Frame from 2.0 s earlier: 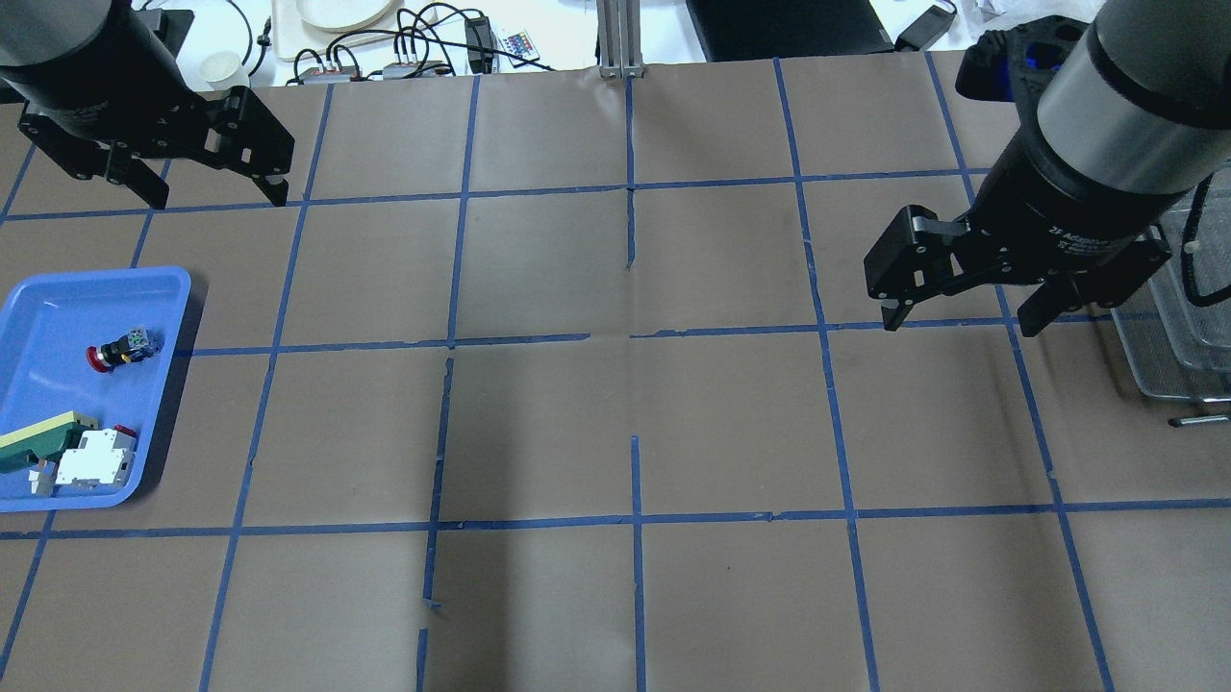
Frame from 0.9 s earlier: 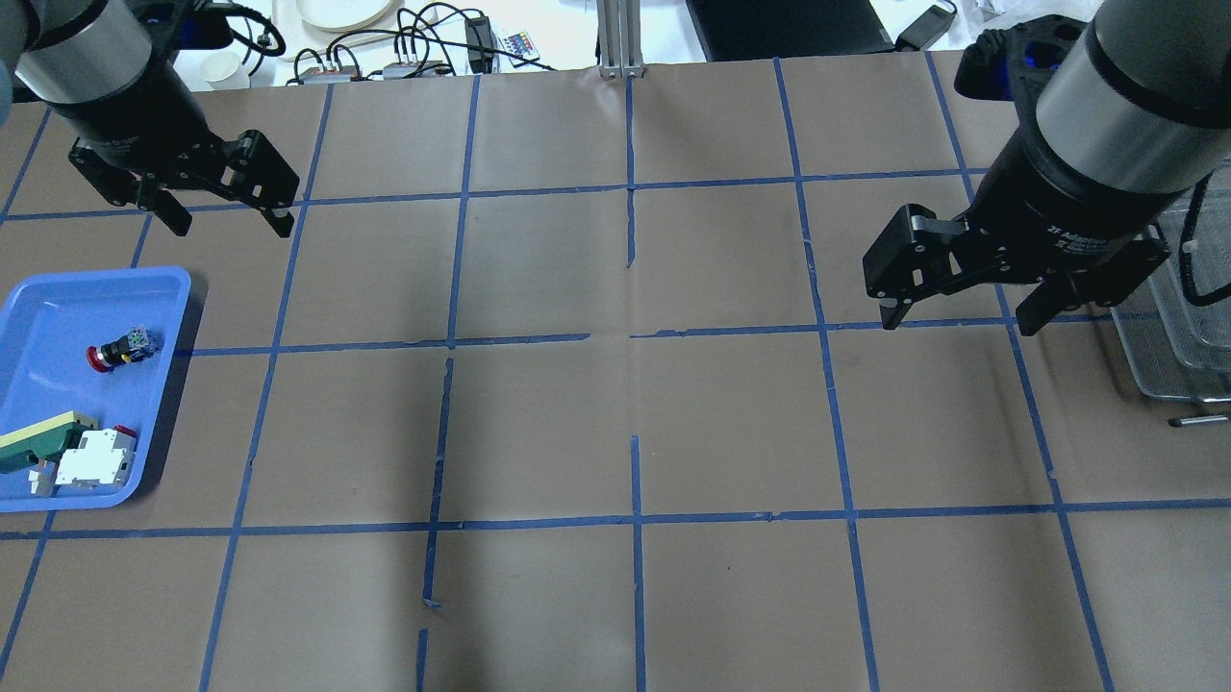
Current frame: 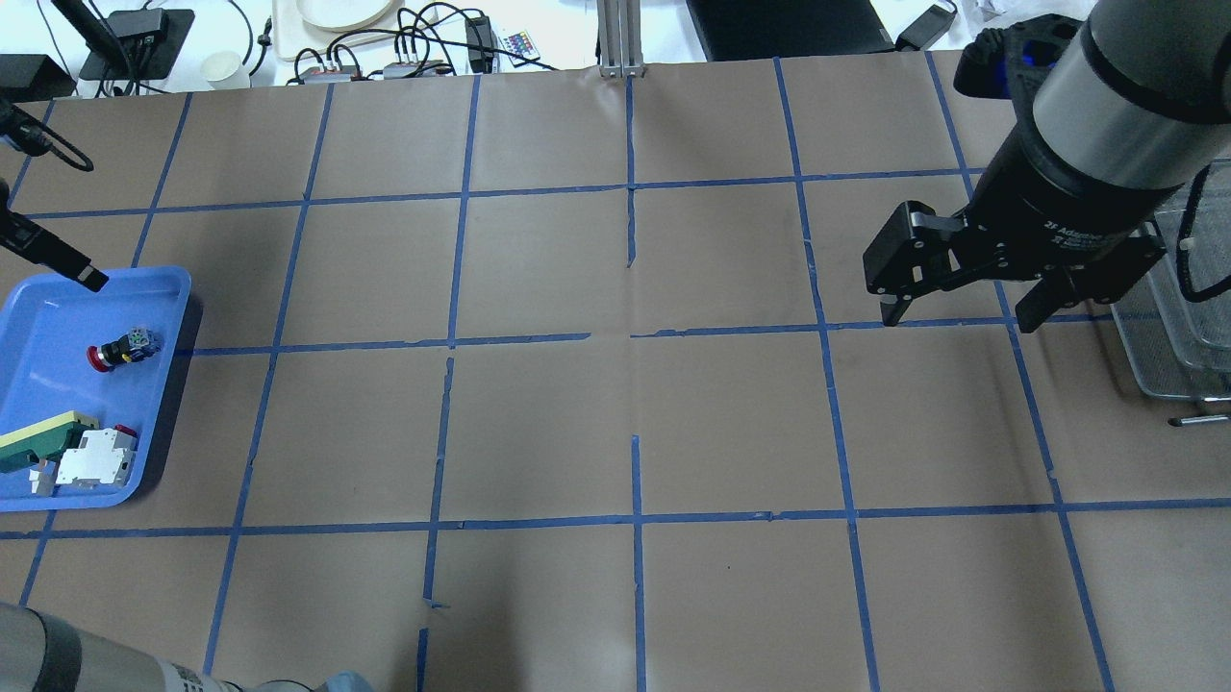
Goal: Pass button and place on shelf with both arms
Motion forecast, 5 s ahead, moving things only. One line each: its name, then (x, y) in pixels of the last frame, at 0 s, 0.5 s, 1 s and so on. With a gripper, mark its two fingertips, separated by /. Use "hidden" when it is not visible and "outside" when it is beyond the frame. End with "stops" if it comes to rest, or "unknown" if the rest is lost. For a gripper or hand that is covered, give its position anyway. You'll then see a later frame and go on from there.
red-capped push button: (121, 350) (121, 350) (121, 350) (121, 350) (121, 350) (121, 350) (121, 350) (120, 347) (103, 321) (182, 283) (326, 269)
robot's left gripper: (51, 260)/(99, 286) (58, 292)/(80, 334) (81, 321)/(99, 366) (94, 331)/(109, 377) (98, 333)/(111, 378) (93, 339)/(106, 383) (96, 345)/(105, 381) (96, 352)/(102, 373) (79, 325)/(84, 348) (160, 283)/(160, 311) (308, 263)/(303, 296)
robot's right gripper: (893, 315)/(1018, 322) (898, 311)/(1020, 319) (910, 304)/(1032, 316) (912, 299)/(1036, 321) (914, 295)/(1037, 320) (904, 282)/(1019, 324) (834, 264)/(926, 343) (774, 229)/(839, 328) (765, 174)/(808, 278) (757, 161)/(789, 263) (761, 131)/(778, 228)

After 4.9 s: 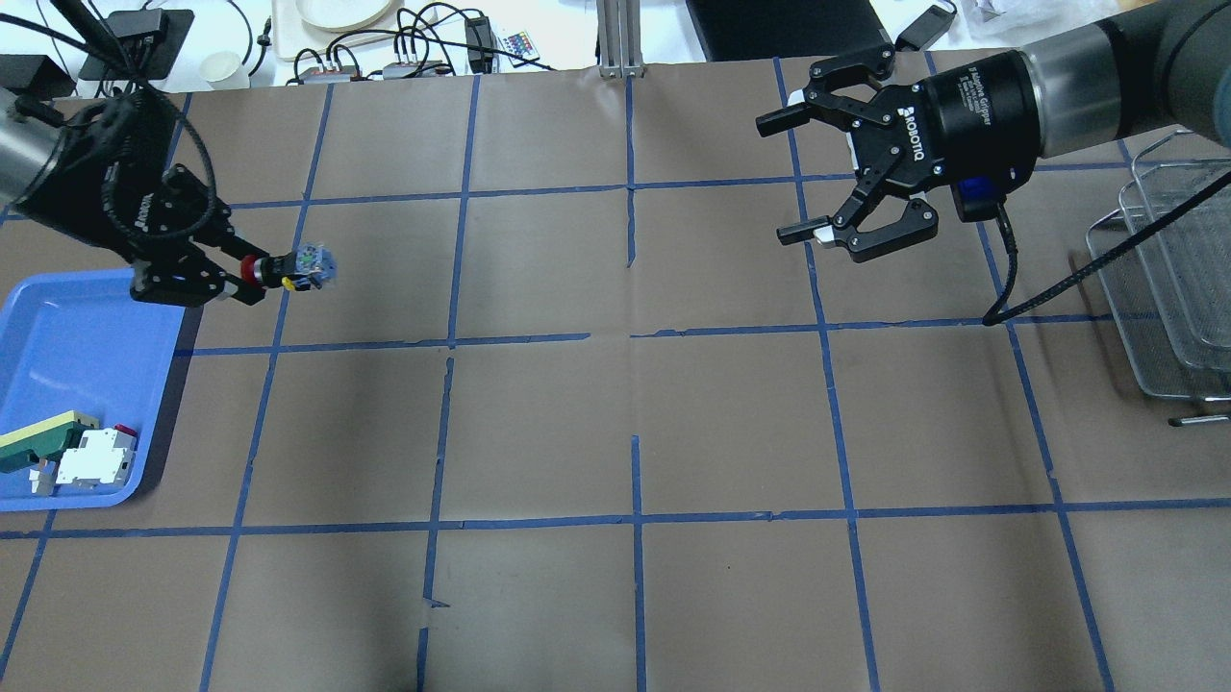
red-capped push button: (289, 269) (457, 271) (562, 281) (578, 264) (592, 247) stops
robot's left gripper: (268, 267)/(264, 299) (436, 264)/(432, 299) (533, 271)/(528, 311) (555, 245)/(555, 282) (563, 239)/(566, 275) stops
robot's right gripper: (759, 136)/(779, 235) (757, 129)/(768, 218) (743, 135)/(749, 226) (727, 179)/(733, 275) (697, 197)/(705, 293) (659, 197)/(668, 293) (635, 219)/(647, 311) (636, 196)/(646, 288) (636, 192)/(643, 280) (625, 212)/(633, 299) (621, 224)/(630, 310)

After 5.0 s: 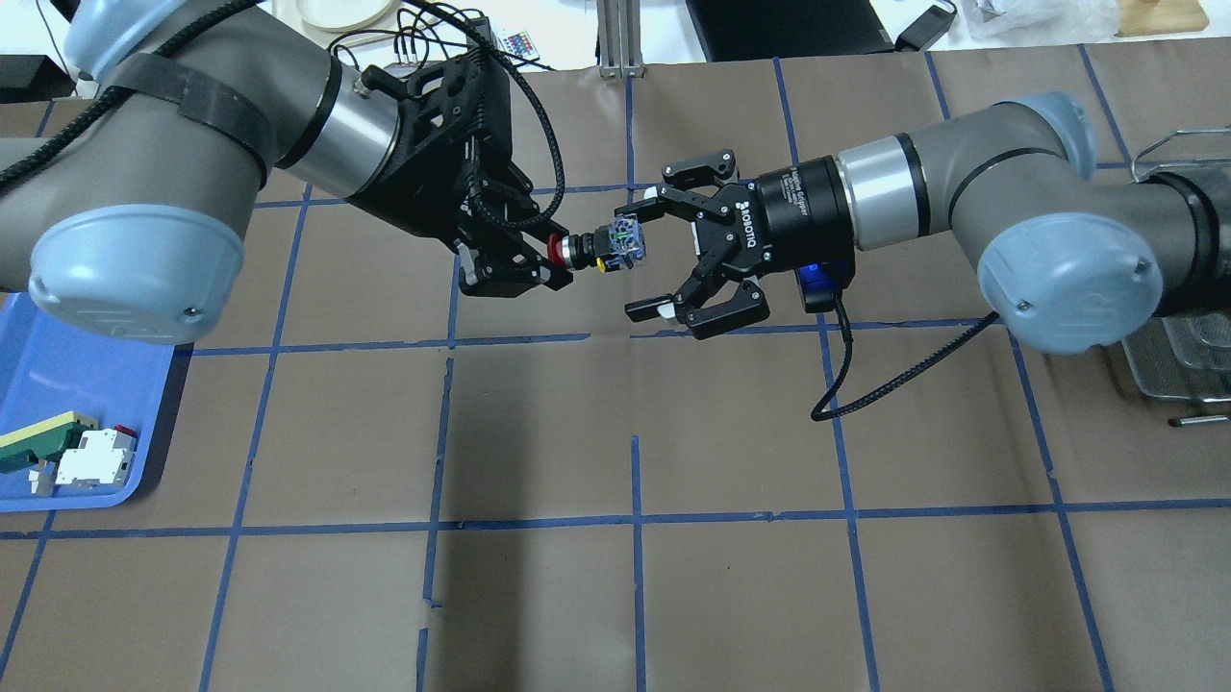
red-capped push button: (596, 246) (596, 254) (596, 257) (595, 256) (593, 256) (596, 254) (640, 217) (832, 225) (1029, 236) hidden hidden
robot's left gripper: (566, 246)/(569, 283) (566, 246)/(570, 283) (566, 245)/(569, 282) (566, 246)/(569, 281) (564, 241)/(569, 286) (551, 216)/(558, 299) (478, 194)/(492, 271) (347, 206)/(372, 269) (294, 179)/(339, 222) (282, 148)/(348, 163) (237, 196)/(323, 195)
robot's right gripper: (620, 224)/(630, 310) (615, 227)/(625, 307) (607, 244)/(611, 287) (608, 239)/(612, 283) (612, 237)/(616, 277) (614, 235)/(618, 274) (658, 196)/(665, 237) (768, 201)/(797, 234) (1019, 225)/(1066, 224) outside outside

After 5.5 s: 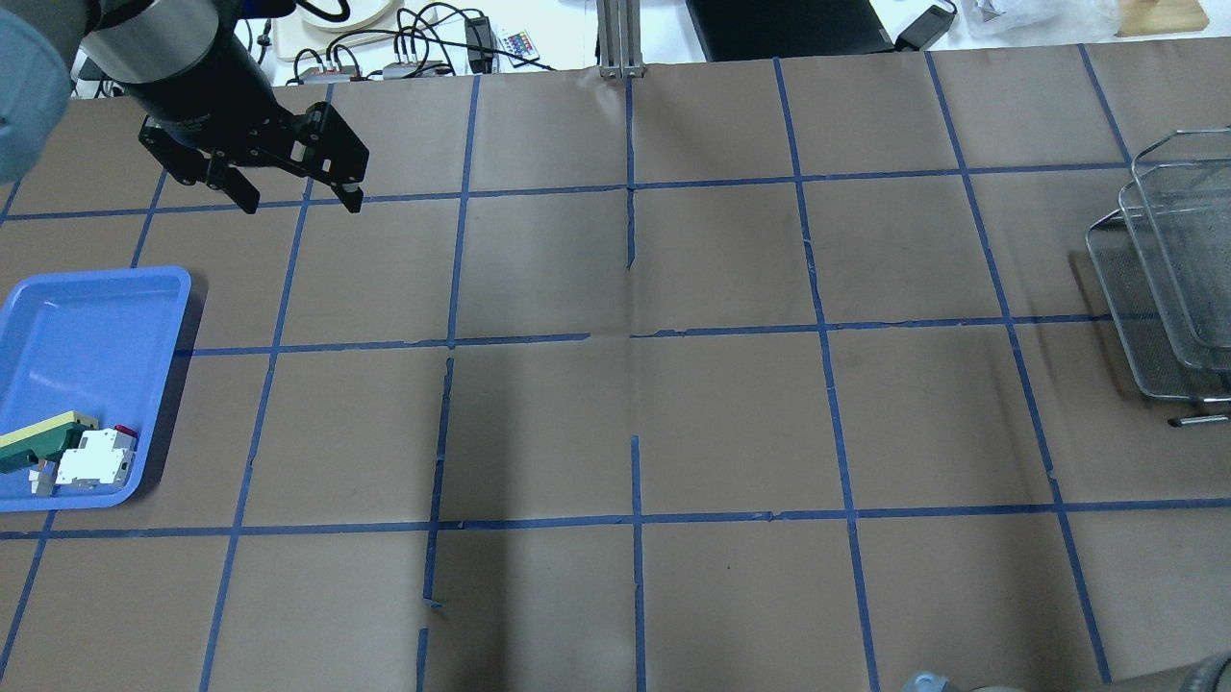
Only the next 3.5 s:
robot's right gripper: outside outside outside outside outside (1100, 197)/(1208, 197) (869, 243)/(975, 248) (837, 277)/(948, 278)

